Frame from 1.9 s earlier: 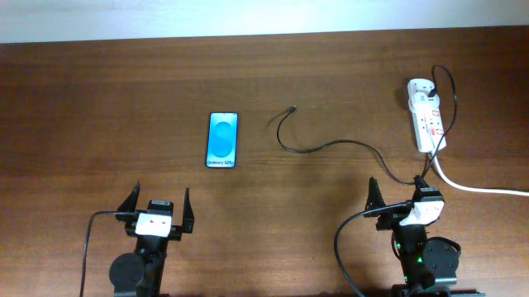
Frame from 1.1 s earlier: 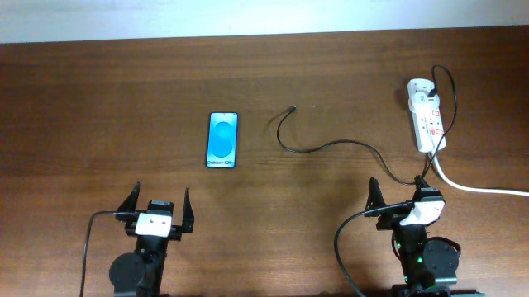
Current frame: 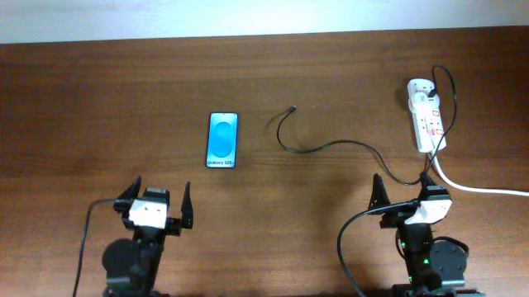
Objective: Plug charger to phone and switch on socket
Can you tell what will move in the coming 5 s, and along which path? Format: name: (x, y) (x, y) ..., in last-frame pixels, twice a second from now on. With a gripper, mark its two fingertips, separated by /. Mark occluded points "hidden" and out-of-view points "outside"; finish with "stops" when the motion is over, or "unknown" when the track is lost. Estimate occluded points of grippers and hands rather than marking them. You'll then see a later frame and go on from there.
blue-screen smartphone: (222, 140) (222, 140) (222, 140) (222, 140) (222, 140) (222, 140) (221, 140) (221, 141) (222, 134) (223, 122) (224, 116)
robot's left gripper: (141, 180)/(187, 185) (159, 117)/(199, 126) (164, 112)/(202, 116) (173, 112)/(211, 108) (186, 113)/(220, 108) (199, 124)/(235, 122) (204, 142)/(239, 140) (208, 141)/(234, 139) (209, 122)/(237, 120) (211, 121)/(233, 104) (221, 131)/(232, 104)
robot's right gripper: (377, 175)/(421, 173) (382, 147)/(429, 145) (358, 147)/(399, 142) (355, 138)/(395, 137) (355, 136)/(394, 135) (351, 137)/(388, 138) (351, 137)/(388, 138) (351, 137)/(388, 138) (351, 136)/(388, 137) (338, 119)/(365, 130) (296, 99)/(315, 110)

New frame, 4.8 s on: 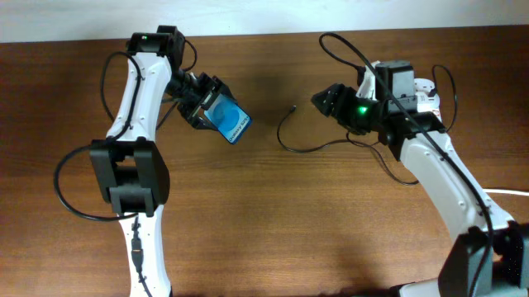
blue-screen smartphone: (224, 116) (224, 117) (223, 119) (229, 122) (242, 128) (253, 130) (262, 126) (289, 88) (315, 50) (295, 45) (251, 58)
robot's left gripper: (219, 127)/(236, 104) (236, 121)/(244, 91) (241, 116)/(247, 84) (225, 138)/(236, 112) (241, 142)/(254, 117) (248, 142)/(262, 117) (261, 123)/(261, 123) (292, 85)/(294, 79) (299, 49)/(302, 39) (314, 16)/(314, 15) (280, 19)/(281, 18)
robot's right gripper: (314, 98)/(332, 110) (294, 101)/(313, 113) (300, 111)/(321, 123) (266, 116)/(287, 124) (248, 127)/(262, 134) (256, 128)/(260, 130) (275, 129)/(275, 129) (350, 66)/(350, 67) (321, 52)/(321, 52) (314, 39)/(314, 40) (307, 47)/(320, 73)

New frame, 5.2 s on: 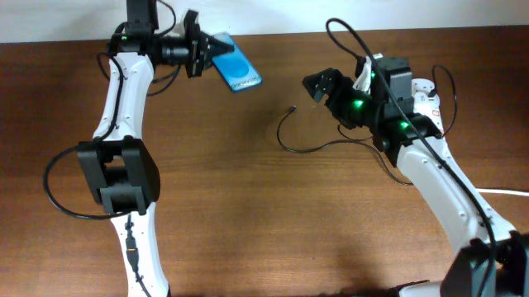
blue-screen smartphone: (233, 63) (232, 70) (231, 78) (231, 79) (234, 77) (236, 74) (238, 71) (246, 70) stops
black charger cable: (378, 153) (378, 153) (378, 153) (389, 151) (395, 160) (371, 164) (353, 162) stops
robot's left gripper: (235, 48)/(235, 47) (229, 62)/(230, 61) (229, 66)/(230, 65) (230, 66)/(230, 65) (233, 63)/(234, 62) (241, 57)/(241, 56) (241, 52)/(241, 51) (253, 54)/(253, 53) (248, 52)/(248, 51) (253, 51)/(253, 50) (252, 50)/(252, 49)
robot's right gripper: (306, 81)/(327, 100) (290, 107)/(297, 120) (286, 109)/(292, 118) (288, 117)/(288, 117) (330, 121)/(330, 121) (272, 134)/(272, 134) (254, 130)/(254, 130) (252, 124)/(252, 124) (257, 124)/(257, 124) (257, 122)/(257, 122) (262, 119)/(262, 119)

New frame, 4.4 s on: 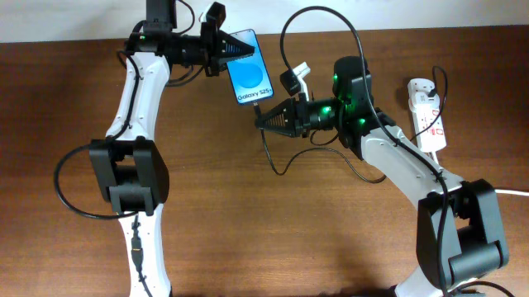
blue-screen smartphone: (249, 67) (249, 67) (249, 67) (249, 67) (250, 67) (255, 69) (251, 80) (249, 111) (252, 129) (253, 131) (254, 132)
robot's left gripper: (252, 51)/(252, 50) (252, 50)/(252, 49) (253, 51)/(253, 50) (254, 51)/(254, 50) (254, 51)/(254, 50) (258, 52)/(258, 51) (252, 51)/(252, 50) (243, 97)/(244, 97) (259, 123)/(262, 121) (240, 122)/(262, 116) (206, 73)/(235, 70)
robot's right gripper: (257, 123)/(257, 123) (262, 119)/(262, 119) (259, 120)/(259, 120) (256, 121)/(256, 121) (258, 120)/(258, 120) (259, 119)/(259, 119) (275, 96)/(279, 107) (325, 100)/(355, 115) (334, 105)/(369, 117) (334, 107)/(370, 118) (345, 105)/(383, 115)

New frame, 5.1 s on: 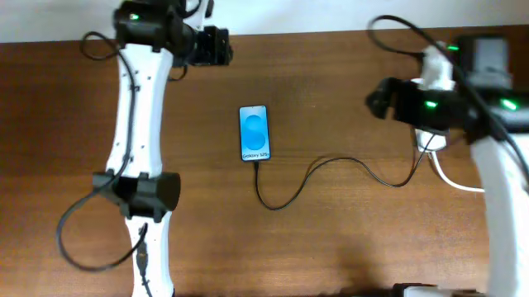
robot's left gripper: (199, 57)/(231, 55) (184, 51)/(228, 48) stops
robot's right gripper: (370, 100)/(410, 113) (503, 105)/outside (465, 108)/(491, 134) (437, 110)/(465, 131) (437, 112)/(466, 134) (436, 118)/(465, 140) (469, 71)/(522, 87) (423, 142)/(479, 145) (385, 166)/(429, 164) (372, 177)/(413, 177) (371, 178)/(411, 178)

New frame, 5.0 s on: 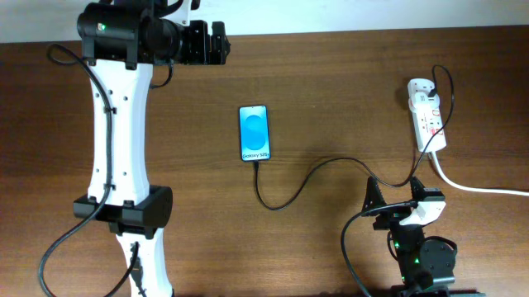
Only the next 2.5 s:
robot's left gripper: (183, 51)/(228, 49) (155, 58)/(205, 59) (130, 144)/(180, 147) (136, 178)/(184, 180) (141, 187)/(186, 189) (141, 187)/(186, 189)

